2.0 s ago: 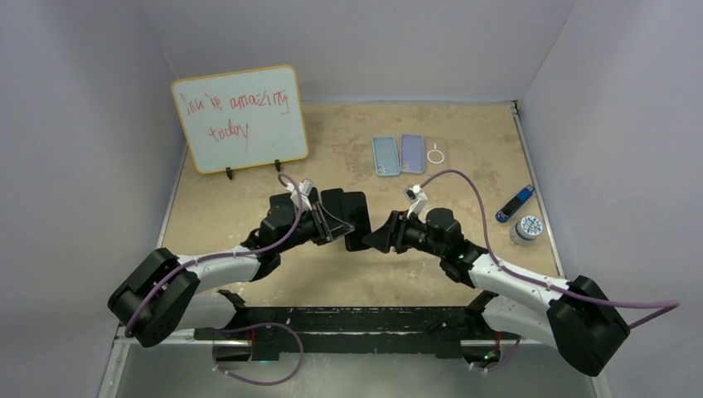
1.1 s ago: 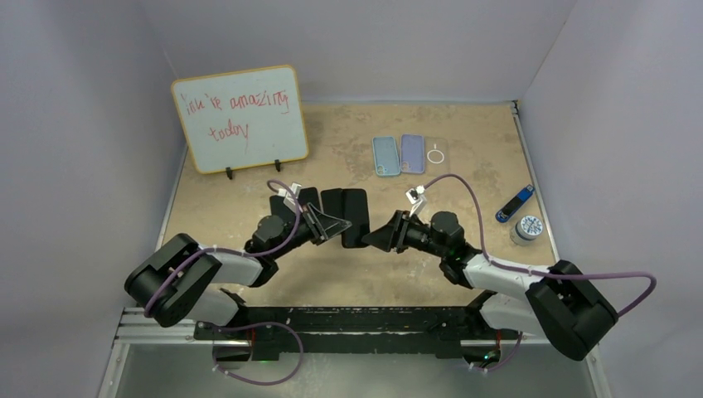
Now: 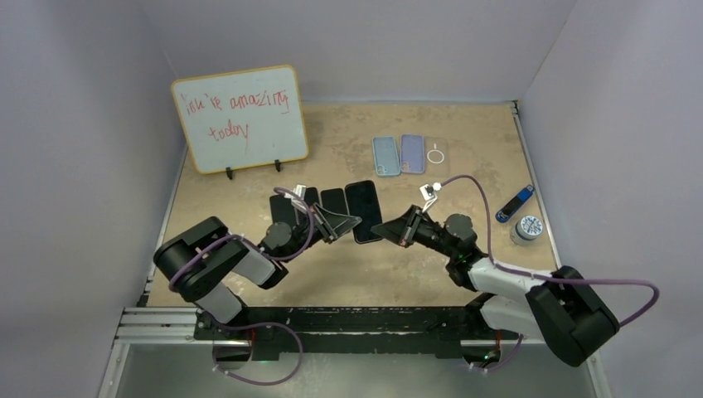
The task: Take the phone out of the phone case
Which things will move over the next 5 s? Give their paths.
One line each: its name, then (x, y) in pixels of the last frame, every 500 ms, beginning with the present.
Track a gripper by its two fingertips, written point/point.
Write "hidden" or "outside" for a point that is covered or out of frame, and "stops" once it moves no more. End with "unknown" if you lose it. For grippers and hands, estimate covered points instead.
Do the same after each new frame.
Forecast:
black smartphone: (365, 211) (377, 240) (381, 244) (381, 235) (383, 227) (384, 221) (384, 221) (384, 221) (385, 221) (385, 222) (384, 232)
black phone case: (365, 211) (377, 240) (381, 244) (381, 235) (383, 227) (384, 221) (384, 221) (384, 221) (385, 221) (385, 222) (378, 226)
robot's left gripper: (361, 221)/(363, 221) (373, 252)/(380, 249) (366, 246)/(377, 245) (358, 241)/(372, 244) (357, 243)/(368, 245) (358, 244)/(369, 246) (360, 244)/(372, 246) stops
robot's right gripper: (371, 228)/(371, 228) (385, 254)/(385, 254) (388, 257)/(389, 257) (384, 239)/(384, 239) (388, 235)/(388, 235) (388, 234)/(388, 235) (388, 234)/(388, 234) (388, 234)/(388, 235) (388, 235)/(388, 235) (388, 236)/(388, 236) (384, 246)/(384, 246)

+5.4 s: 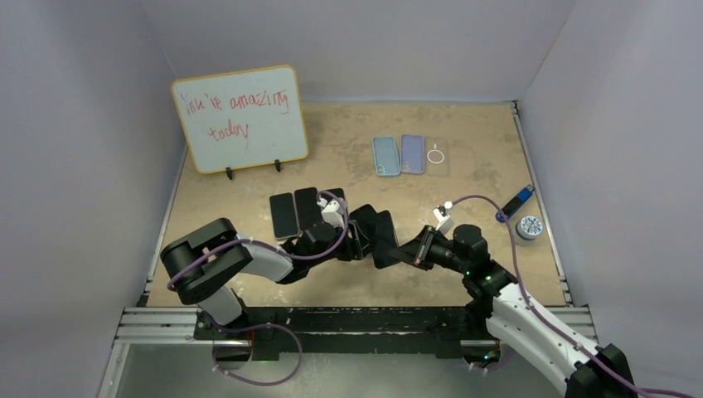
black smartphone: (383, 239) (397, 221) (409, 210) (417, 204) (409, 203) (389, 199) (367, 199) (357, 203) stops
black phone case: (372, 230) (374, 229) (375, 229) (378, 233) (385, 248) (389, 255) stops
robot's left gripper: (364, 244)/(376, 245) (368, 231)/(381, 231) (363, 228)/(377, 230) (384, 244)/(397, 249) (407, 276)/(416, 284) (376, 227)/(388, 234) (316, 202)/(338, 206) (269, 182)/(301, 186) (251, 184)/(282, 184) stops
robot's right gripper: (389, 254)/(389, 254) (403, 237)/(403, 237) (412, 225)/(413, 225) (423, 219)/(423, 219) (419, 217)/(419, 217) (394, 212)/(394, 212) (372, 209)/(372, 209) (360, 213)/(361, 213) (357, 214)/(365, 216) (360, 209)/(380, 209) (349, 227)/(372, 219)

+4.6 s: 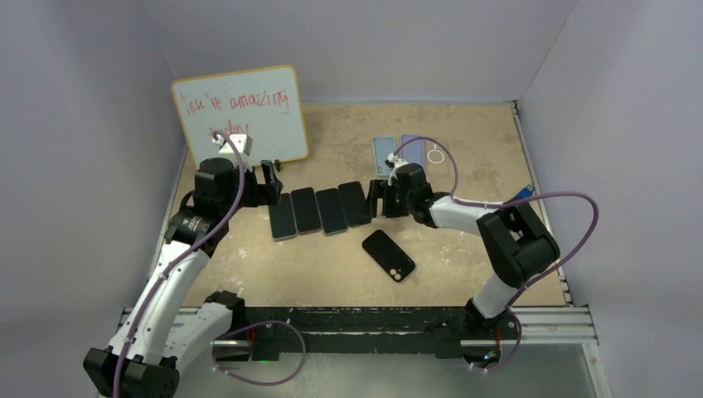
robot's left gripper: (250, 183)/(281, 184) (251, 183)/(281, 184) (251, 184)/(281, 185) (250, 184)/(281, 185) (240, 182)/(273, 183) (226, 183)/(262, 181) (214, 184)/(253, 179) stops
robot's right gripper: (361, 211)/(382, 209) (348, 231)/(372, 222) (342, 240)/(367, 229) (335, 233)/(361, 223) (344, 231)/(371, 220) (334, 251)/(356, 237) (316, 252)/(337, 238) (310, 245)/(331, 230) (319, 243)/(337, 226) (365, 250)/(373, 242) (374, 254)/(376, 252)

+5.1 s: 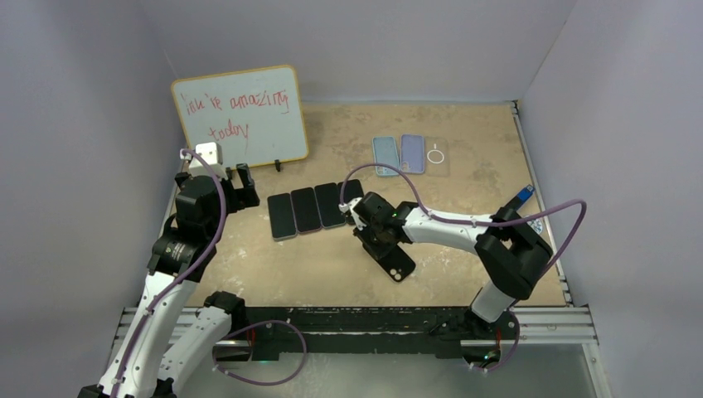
black phone case: (389, 255) (389, 255) (389, 255) (407, 224) (453, 163) (468, 152) (460, 153) stops
robot's right gripper: (373, 255)/(376, 252) (375, 260)/(379, 256) (377, 264)/(379, 263) (391, 223)/(391, 223) (453, 149)/(453, 149) (456, 153)/(456, 153) (448, 153)/(449, 153) (444, 145)/(466, 144) (387, 144)/(414, 136) (392, 153)/(417, 143) (398, 153)/(424, 143)

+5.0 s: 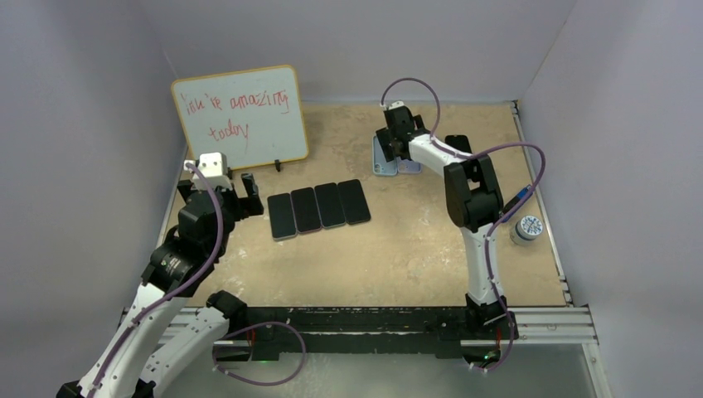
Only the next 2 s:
robot's left gripper: (216, 190)/(256, 186) (216, 190)/(256, 186) (214, 190)/(254, 186) (204, 190)/(245, 184) (178, 189)/(220, 177)
robot's right gripper: (398, 153)/(423, 143) (404, 153)/(430, 144) (409, 137)/(438, 130) (442, 138)/(480, 138) (477, 166)/(517, 171)

